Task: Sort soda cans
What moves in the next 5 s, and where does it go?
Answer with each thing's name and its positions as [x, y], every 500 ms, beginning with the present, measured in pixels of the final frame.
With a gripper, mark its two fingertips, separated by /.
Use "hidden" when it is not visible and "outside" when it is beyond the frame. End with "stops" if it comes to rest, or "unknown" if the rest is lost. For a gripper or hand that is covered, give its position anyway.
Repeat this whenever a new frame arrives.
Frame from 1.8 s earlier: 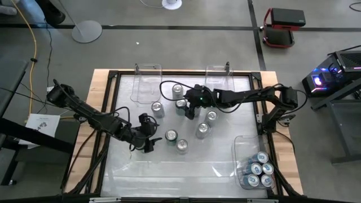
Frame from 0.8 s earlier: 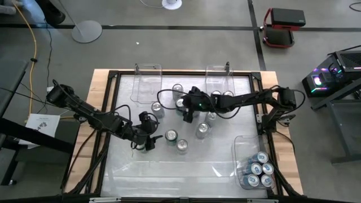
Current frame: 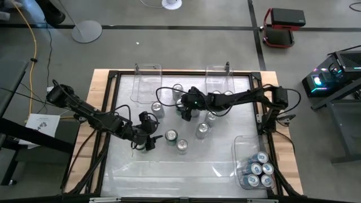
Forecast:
green soda can: [181, 107] [181, 106] [184, 106] [193, 125] [206, 164] [206, 161] stops
robot's right gripper: [177, 109]/[181, 96] [177, 107]/[180, 98] [178, 102]/[181, 92] [195, 139]/[192, 126] [205, 168]/[203, 155] [204, 164]/[203, 153] [206, 165]/[203, 151] [212, 160]/[210, 145] [204, 164]/[206, 150] stops

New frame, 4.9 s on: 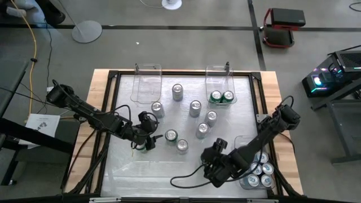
green soda can: [206, 158] [206, 158] [206, 158] hidden hidden hidden [227, 79] [226, 86] stops
robot's right gripper: [202, 162]/[207, 149] [204, 163]/[209, 150] [204, 163]/[208, 151] [203, 161]/[205, 149] [216, 118]/[220, 106] [226, 76]/[232, 66] [225, 81]/[230, 74] [226, 90]/[230, 82] stops

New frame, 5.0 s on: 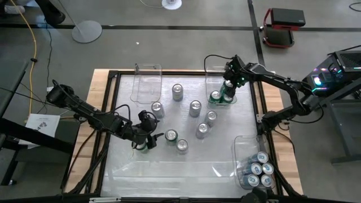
green soda can: [171, 138] [171, 138] [171, 138] [171, 138] [171, 138] [171, 138] hidden hidden hidden hidden [212, 82]
robot's left gripper: [160, 122]/[164, 133] [160, 122]/[164, 133] [160, 122]/[164, 133] [160, 122]/[164, 133] [156, 121]/[160, 133] [153, 123]/[157, 134] stops
robot's right gripper: [226, 90]/[232, 82] [224, 89]/[229, 81] [225, 90]/[231, 81] [227, 83]/[233, 73] [208, 96]/[212, 83] [176, 145]/[174, 129] [166, 143]/[166, 128] [169, 141]/[170, 128] [169, 138]/[169, 127] [186, 105]/[189, 93] [211, 77]/[218, 70]

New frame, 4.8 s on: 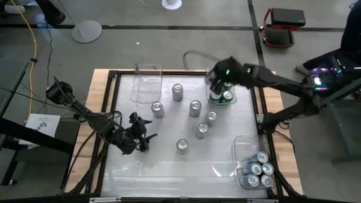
green soda can: [212, 81] [213, 84] [213, 87] stops
green soda can: [142, 145] [142, 145] [142, 145] [142, 145] [142, 145] [142, 145] [142, 145] [144, 145] [147, 144] [156, 141] [162, 138]
robot's left gripper: [153, 122]/[157, 134] [153, 120]/[158, 131] [153, 120]/[158, 131] [153, 121]/[158, 132] [153, 121]/[158, 132] [141, 130]/[142, 142] [127, 145]/[129, 156] [132, 144]/[136, 155] [143, 140]/[148, 150] [149, 138]/[154, 149] [162, 133]/[164, 144]
robot's right gripper: [209, 80]/[215, 70] [210, 81]/[217, 74] [210, 88]/[215, 81] [212, 89]/[219, 82] [213, 84]/[221, 76] [207, 88]/[214, 78] [196, 110]/[201, 97] [197, 117]/[202, 104] stops

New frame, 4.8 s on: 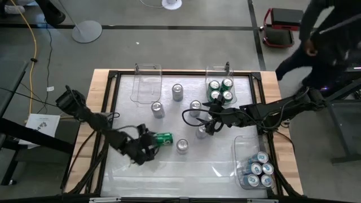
green soda can: [162, 139] [163, 137] [162, 137] [161, 140] [161, 143] hidden hidden [159, 134] [161, 130] [166, 130] [172, 129]
robot's left gripper: [156, 134]/[159, 145] [164, 131]/[165, 142] [162, 131]/[163, 141] [153, 127]/[156, 134] [163, 134]/[163, 146] [161, 135]/[162, 148] [158, 133]/[159, 144] [156, 131]/[160, 141] [160, 125]/[164, 135] [165, 124]/[169, 135] [172, 124]/[176, 135]
robot's right gripper: [196, 118]/[201, 105] [196, 120]/[201, 107] [197, 127]/[200, 113] [196, 130]/[200, 116] [193, 128]/[197, 114] [194, 130]/[198, 115] [196, 134]/[199, 120] [196, 136]/[199, 121] [176, 139]/[176, 124] [172, 132]/[172, 118] [171, 133]/[171, 119]

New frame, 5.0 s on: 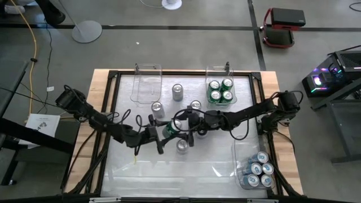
green soda can: [172, 129] [173, 129] [177, 125] [209, 81] [214, 69] [212, 74] [212, 76] [212, 77] [212, 77] stops
robot's left gripper: [172, 123]/[176, 135] [173, 123]/[177, 135] [172, 124]/[176, 138] [167, 120]/[173, 133] [167, 120]/[173, 133] [167, 120]/[173, 133] [167, 121]/[173, 133] [167, 121]/[173, 133] [167, 121]/[173, 133] [167, 121]/[173, 133] [164, 117]/[171, 130]
robot's right gripper: [171, 133]/[171, 119] [172, 134]/[171, 121] [174, 129]/[175, 118] [201, 84]/[208, 75] [210, 65]/[219, 61] [207, 71]/[215, 67] [206, 75]/[214, 71] [206, 77]/[214, 72] [205, 79]/[214, 74] [207, 74]/[216, 69] [203, 76]/[212, 68]

